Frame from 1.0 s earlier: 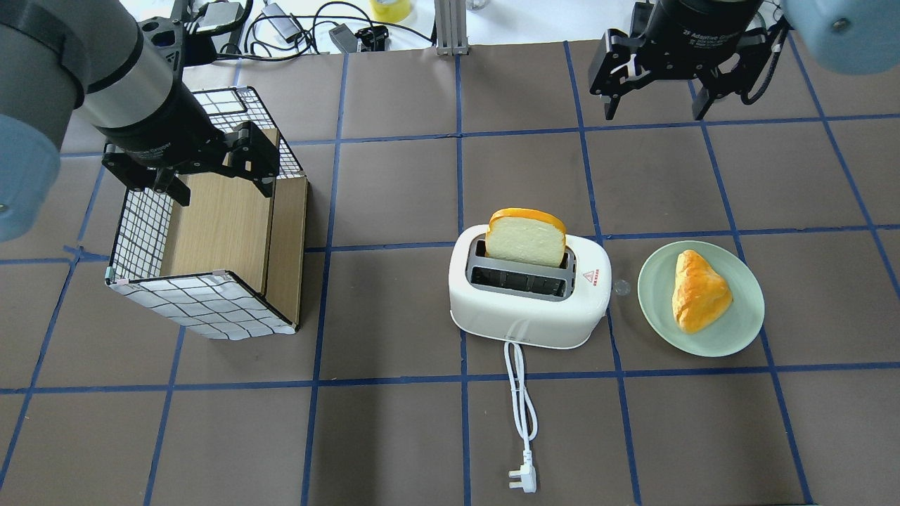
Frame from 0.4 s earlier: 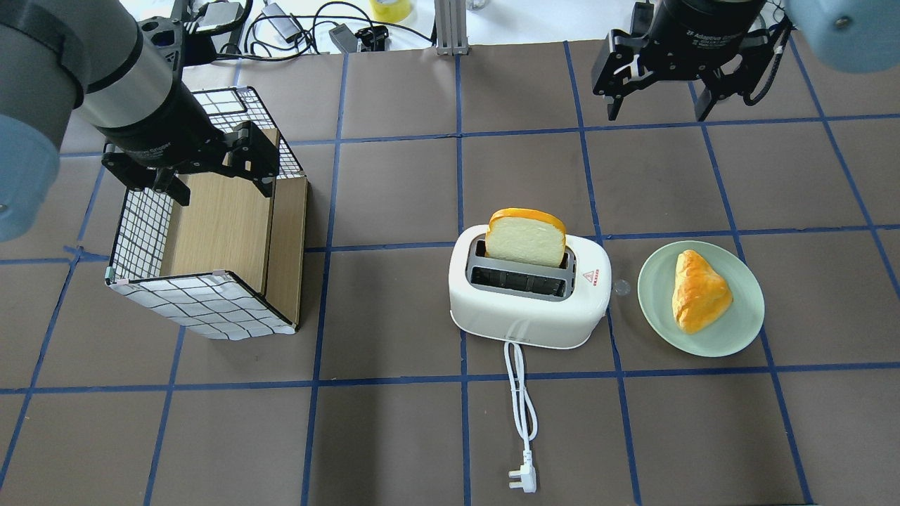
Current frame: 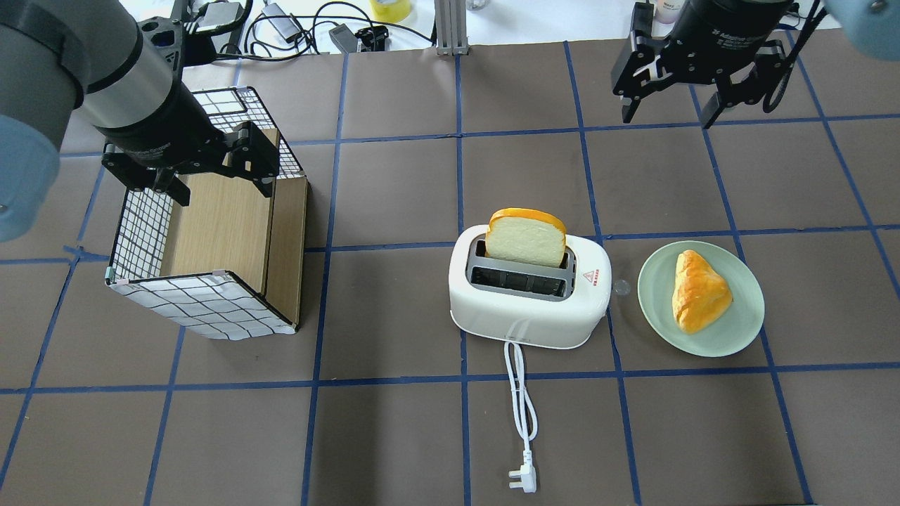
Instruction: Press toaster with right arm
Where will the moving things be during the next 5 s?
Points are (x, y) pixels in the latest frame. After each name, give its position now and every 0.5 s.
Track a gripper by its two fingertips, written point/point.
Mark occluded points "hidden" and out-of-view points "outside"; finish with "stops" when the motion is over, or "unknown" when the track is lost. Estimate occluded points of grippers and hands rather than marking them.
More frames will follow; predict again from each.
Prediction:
slice of bread: (526, 242) (526, 242) (526, 242) (526, 242) (526, 242) (526, 242) (526, 243) (526, 246) (526, 256) stops
robot's right gripper: (642, 118)/(711, 127) (689, 169)/(704, 173) (672, 222)/(672, 222) (652, 258)/(652, 258) (637, 271)/(637, 271) (629, 279)/(629, 279) (626, 284)/(626, 284) (624, 287)/(624, 287) (620, 295)/(620, 295) stops

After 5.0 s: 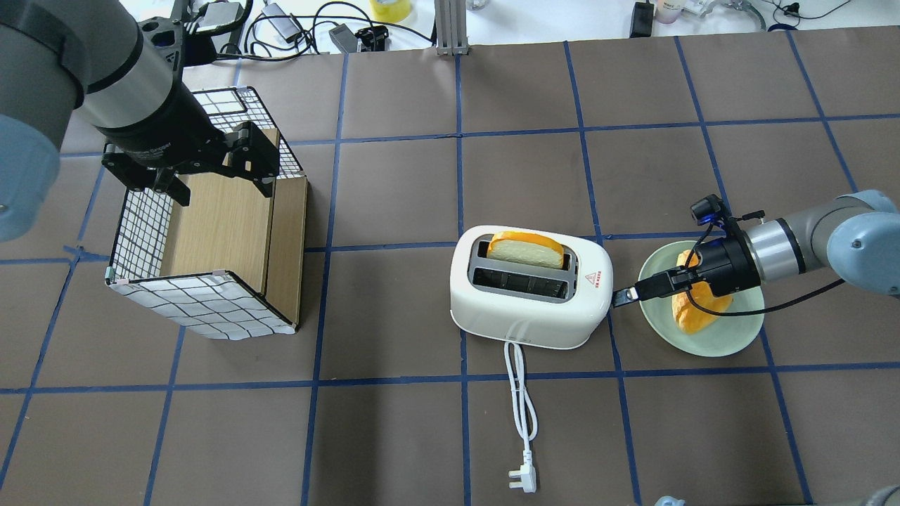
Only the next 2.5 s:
robot's right gripper: (618, 298)/(618, 298) (622, 294)/(622, 294) (649, 268)/(650, 268) (714, 202)/(714, 202) (721, 149)/(729, 150) (662, 128)/(696, 130)

